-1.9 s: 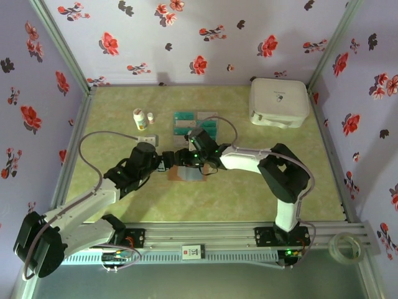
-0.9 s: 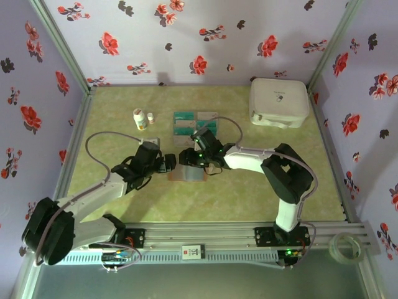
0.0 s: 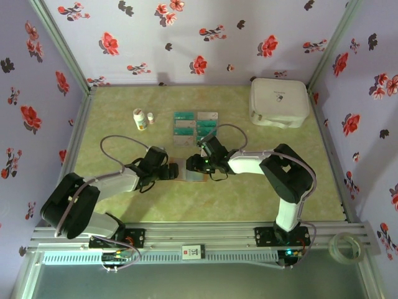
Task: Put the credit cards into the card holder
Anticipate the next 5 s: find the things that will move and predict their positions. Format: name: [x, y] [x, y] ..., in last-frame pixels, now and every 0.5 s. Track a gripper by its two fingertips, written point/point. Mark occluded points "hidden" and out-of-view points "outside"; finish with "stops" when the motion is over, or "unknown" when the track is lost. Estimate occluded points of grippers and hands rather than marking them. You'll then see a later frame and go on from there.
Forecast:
robot's left gripper: [156, 170]/[174, 169] [153, 168]/[174, 167] [146, 159]/[167, 156] [135, 159]/[155, 153] [136, 161]/[156, 154] [136, 161]/[156, 155] stops
robot's right gripper: [188, 166]/[195, 167] [189, 154]/[198, 155] [197, 128]/[207, 123] [192, 139]/[198, 133] [182, 141]/[187, 135] [182, 142]/[187, 136] [183, 141]/[187, 135] [183, 141]/[187, 136] [183, 139]/[187, 134] [182, 137]/[186, 131] [183, 140]/[186, 135]

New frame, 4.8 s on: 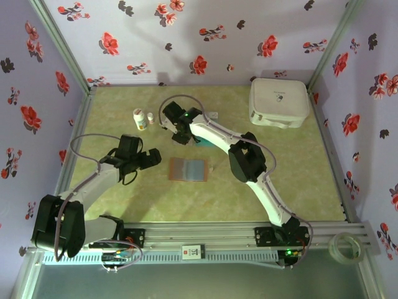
white patterned credit card: hidden hidden hidden hidden hidden hidden [180, 135] [191, 142] [198, 151] [201, 153] [210, 151]
robot's left gripper: [137, 163]/[156, 156] [136, 164]/[156, 157] [136, 165]/[156, 157] [136, 165]/[156, 158] [137, 165]/[156, 158] [137, 165]/[156, 157] [137, 165]/[156, 157] [138, 164]/[157, 157] [147, 165]/[168, 163] [156, 164]/[177, 166] [163, 169]/[184, 171]
robot's right gripper: [183, 139]/[186, 133] [183, 139]/[185, 135] [184, 138]/[185, 136] [182, 139]/[182, 139] [182, 141]/[182, 141] [182, 138]/[182, 138] [180, 127]/[181, 127] [196, 136]/[196, 136] [202, 154]/[202, 154] [206, 156]/[206, 156] [218, 151]/[218, 151]

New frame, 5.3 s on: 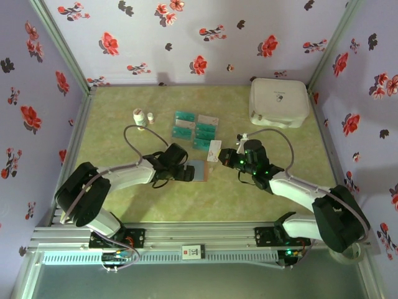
white patterned credit card: [214, 151] [215, 151] [215, 155] [217, 159] [218, 161] [213, 159] [198, 164] [197, 162] [198, 162] [197, 163] [195, 164]
robot's left gripper: [169, 170]/[190, 173] [173, 170]/[194, 170] [162, 152]/[182, 141] [160, 130]/[177, 109] [162, 133]/[178, 112] [153, 162]/[172, 149] [153, 163]/[175, 159] [159, 165]/[180, 166] [158, 166]/[179, 169] [155, 170]/[176, 173] [155, 171]/[176, 173]
robot's right gripper: [219, 153]/[219, 153] [220, 153]/[220, 153] [219, 157]/[219, 157] [222, 160]/[223, 160] [222, 163]/[222, 163] [219, 160]/[219, 160] [202, 167]/[202, 167] [203, 165]/[203, 165] [203, 164]/[203, 164] [201, 165]/[201, 165] [201, 167]/[201, 167]

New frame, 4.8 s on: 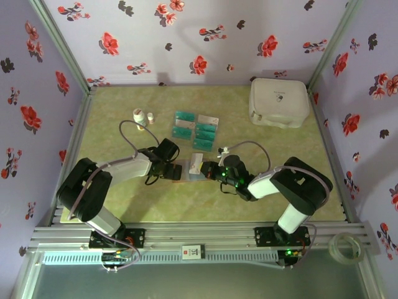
white patterned credit card: [196, 163] [195, 165] [193, 168] [193, 170] stops
robot's left gripper: [155, 170]/[176, 173] [155, 171]/[176, 173] [155, 171]/[176, 173] [155, 171]/[176, 173] [155, 171]/[176, 173] [155, 171]/[176, 173] [156, 171]/[176, 173] [155, 170]/[176, 172] [149, 168]/[170, 167] [143, 171]/[165, 171] [143, 171]/[165, 171]
robot's right gripper: [201, 165]/[201, 165] [200, 169]/[200, 169] [198, 170]/[198, 170] [198, 172]/[198, 172] [199, 173]/[199, 173] [197, 172]/[197, 172] [195, 172]/[196, 172] [192, 168]/[196, 170] [195, 165]/[203, 166] [203, 164]/[204, 164] [200, 165]/[200, 165]

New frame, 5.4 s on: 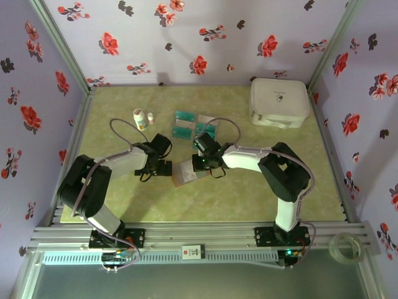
white patterned credit card: [188, 171] [183, 173] [183, 173] [184, 173] [184, 173] [181, 174] stops
robot's right gripper: [196, 165]/[196, 165] [190, 169]/[190, 168] [195, 171]/[196, 171] [192, 164]/[192, 164] [192, 168]/[192, 168] [189, 168]/[189, 168] [183, 169]/[183, 169] [186, 170]/[189, 169] [191, 173]/[193, 173] [184, 167]/[184, 167] [184, 170]/[184, 170]

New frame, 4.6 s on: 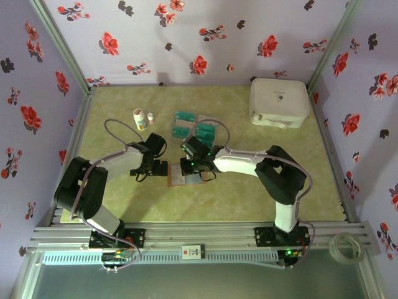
robot's left gripper: [139, 171]/[161, 171] [140, 172]/[161, 171] [140, 172]/[161, 171] [139, 171]/[161, 171] [146, 165]/[168, 164] [158, 168]/[180, 168] [161, 168]/[183, 169] [165, 168]/[186, 168] [165, 173]/[186, 174] stops
robot's right gripper: [184, 169]/[184, 168] [184, 170]/[184, 170] [181, 170]/[181, 170] [181, 160]/[184, 160] [197, 161]/[199, 160] [197, 163]/[197, 163] [197, 166]/[197, 166] [194, 167]/[195, 167] [194, 167]/[194, 167] [192, 164]/[196, 164] [192, 166]/[198, 166]

